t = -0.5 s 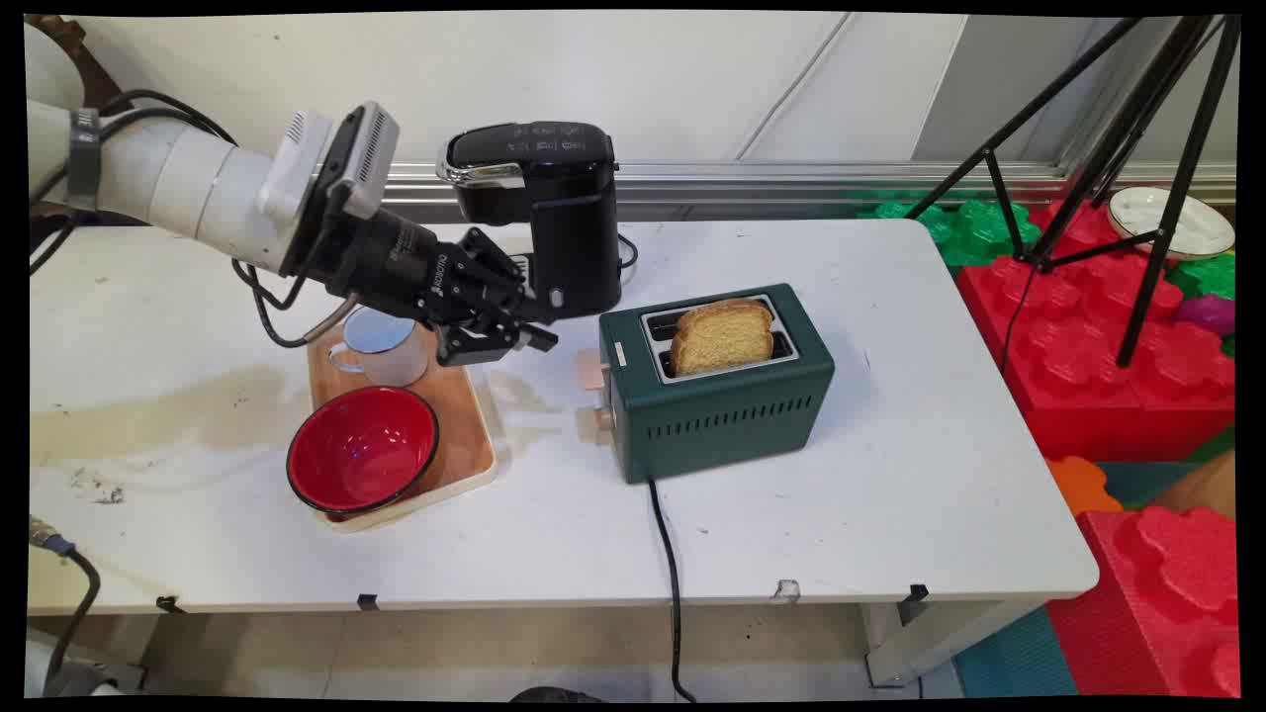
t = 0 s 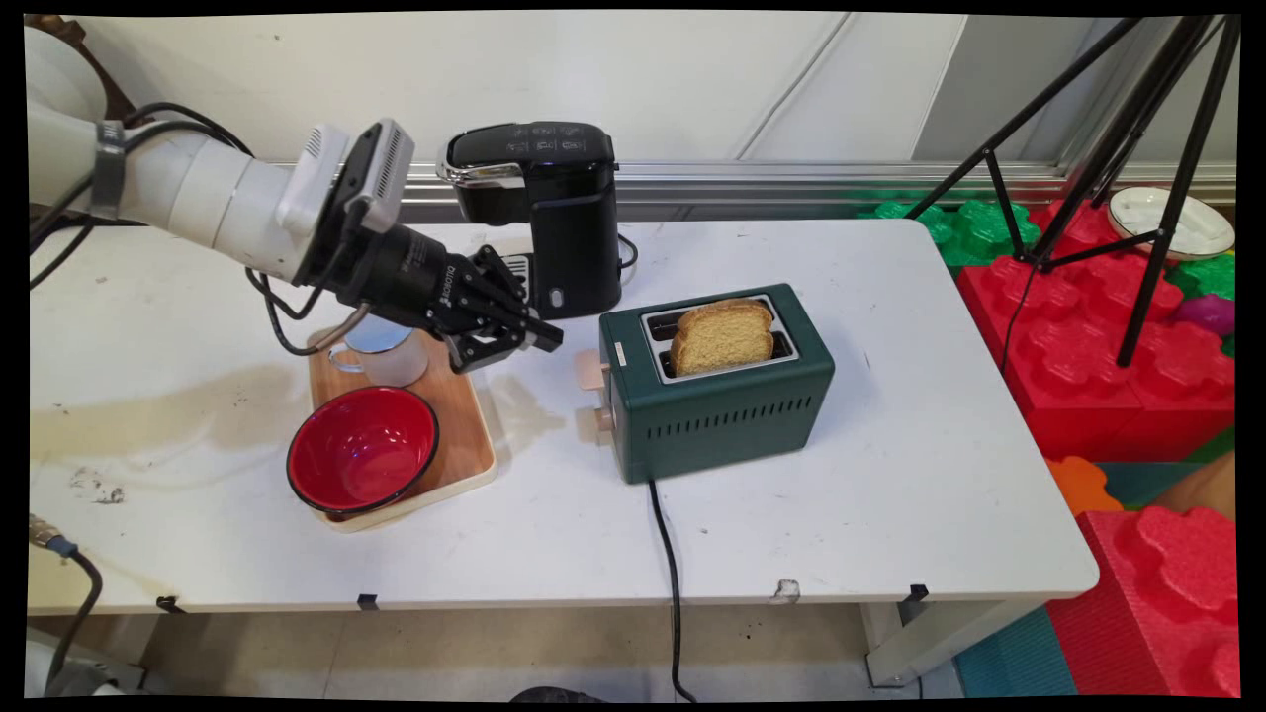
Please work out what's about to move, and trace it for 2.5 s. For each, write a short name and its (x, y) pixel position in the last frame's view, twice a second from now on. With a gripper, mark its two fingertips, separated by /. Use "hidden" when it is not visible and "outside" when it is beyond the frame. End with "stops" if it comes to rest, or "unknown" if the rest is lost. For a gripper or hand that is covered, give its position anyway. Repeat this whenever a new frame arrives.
pale pink toaster lever: (589, 368) (589, 368) (589, 368) (590, 380) (591, 392) (591, 400)
robot gripper: (554, 348)/(560, 336) (567, 360)/(573, 348) (582, 368)/(588, 354) (585, 378)/(591, 365) (589, 389)/(595, 376) (591, 396)/(597, 384)

